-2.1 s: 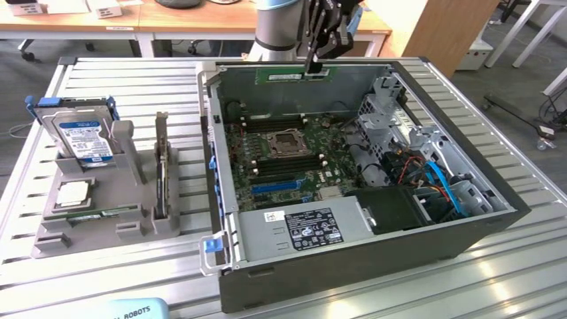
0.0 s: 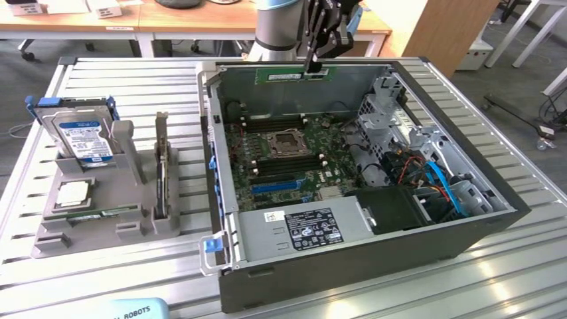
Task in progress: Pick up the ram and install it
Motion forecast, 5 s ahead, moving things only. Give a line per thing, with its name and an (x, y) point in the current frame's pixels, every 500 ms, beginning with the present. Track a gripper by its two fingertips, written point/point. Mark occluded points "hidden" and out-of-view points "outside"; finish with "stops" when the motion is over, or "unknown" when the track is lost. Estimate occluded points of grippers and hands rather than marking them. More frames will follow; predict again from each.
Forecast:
green RAM stick: (295, 75) (295, 76) (296, 77) (296, 78) (297, 79) (297, 80) (295, 83) (295, 86) stops
gripper: (311, 69)/(311, 69) (311, 69)/(311, 70) (311, 70)/(312, 71) (312, 72)/(313, 72) (312, 72)/(313, 73) (312, 73)/(313, 74) (311, 77)/(312, 78) (311, 80)/(311, 80) stops

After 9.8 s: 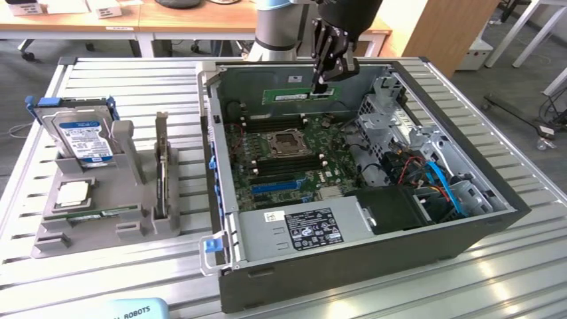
green RAM stick: (300, 96) (300, 96) (302, 98) (302, 99) (301, 103) (300, 107) (300, 112) (299, 115) stops
gripper: (317, 89)/(317, 90) (317, 89)/(317, 90) (317, 91)/(318, 92) (318, 93)/(318, 93) (317, 96)/(318, 97) (316, 101)/(316, 102) (315, 105)/(315, 106) (314, 109)/(314, 109) stops

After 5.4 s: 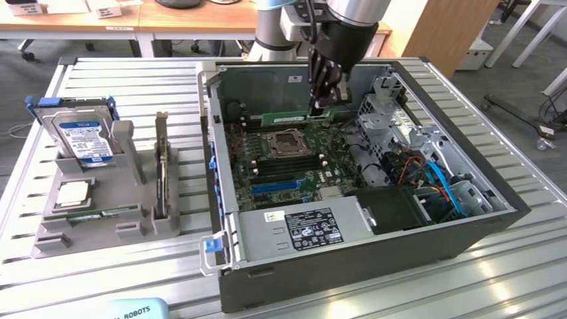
green RAM stick: (299, 118) (298, 121) (297, 123) (297, 126) (297, 127) (297, 129) stops
gripper: (313, 112)/(313, 113) (312, 115)/(313, 116) (312, 118)/(312, 118) (311, 120)/(311, 121) (310, 122)/(311, 123) stops

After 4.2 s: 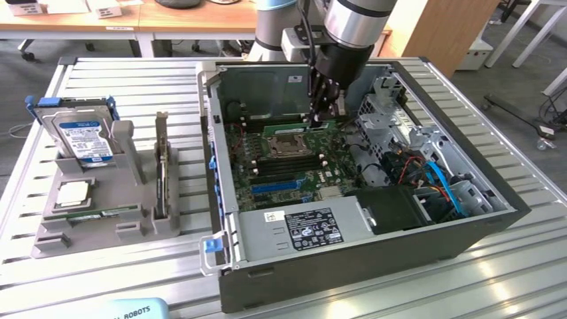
green RAM stick: (299, 129) (300, 130) (300, 131) (301, 133) (301, 134) (301, 135) (301, 137) (301, 138) stops
gripper: (313, 124)/(313, 125) (313, 124)/(313, 125) (313, 125)/(314, 126) (314, 127)/(315, 128) (315, 128)/(315, 129) (314, 130)/(315, 130) (314, 131)/(314, 132) stops

